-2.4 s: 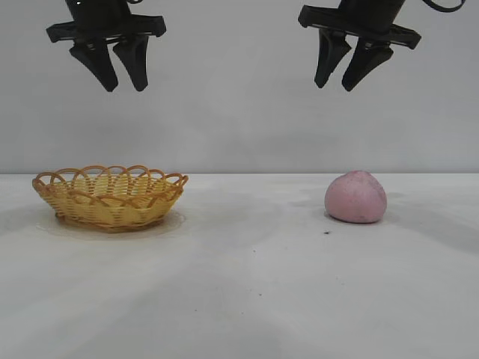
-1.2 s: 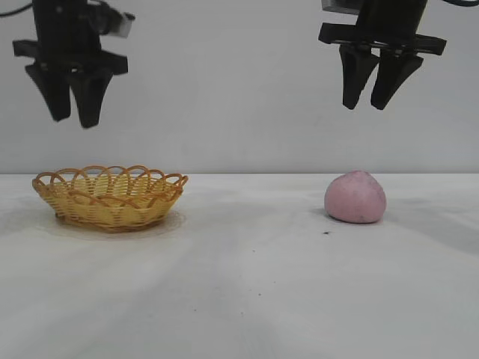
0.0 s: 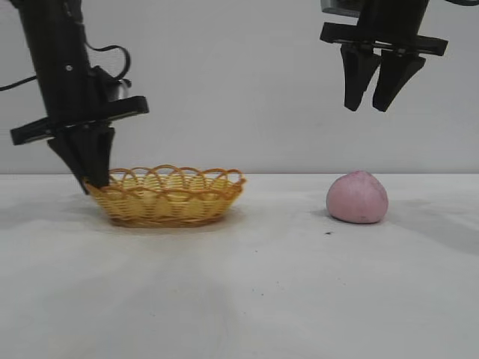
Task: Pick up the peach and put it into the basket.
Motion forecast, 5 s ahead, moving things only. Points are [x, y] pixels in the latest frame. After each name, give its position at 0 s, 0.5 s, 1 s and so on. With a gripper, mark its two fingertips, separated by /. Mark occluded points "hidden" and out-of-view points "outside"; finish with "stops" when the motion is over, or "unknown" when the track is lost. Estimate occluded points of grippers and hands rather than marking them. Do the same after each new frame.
yellow wicker basket: [165, 197] [198, 207] stops
pink peach: [356, 197] [356, 197] [356, 197] [356, 197] [356, 197] [356, 197] [356, 197] [356, 197] [356, 197] [354, 196] [320, 153]
left gripper: [88, 193]/[100, 186] [112, 205]/[126, 198] [82, 198]/[134, 185] outside outside outside outside outside outside outside outside
right gripper: [352, 109]/[381, 111] [349, 109]/[378, 111] [355, 113]/[384, 115] [349, 118]/[379, 122] [343, 123]/[373, 128] [334, 125]/[364, 130] [327, 126]/[356, 131] [332, 135]/[362, 138] [338, 143]/[368, 145] [353, 182]/[370, 180] [320, 136]/[333, 133]

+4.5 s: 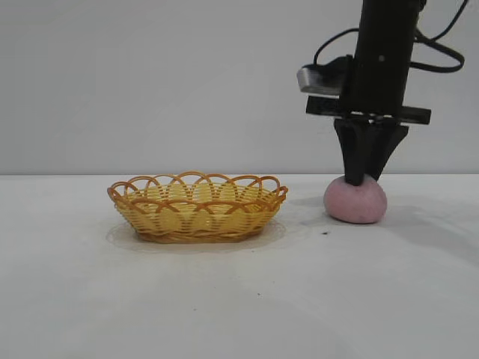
pink peach: [356, 197] [322, 154] [226, 145] [207, 195] stops
right gripper: [354, 184]/[372, 182] [321, 138]/[335, 135] [227, 126]/[240, 123] [199, 167]/[218, 167] [305, 129]/[344, 122] outside outside outside outside outside outside

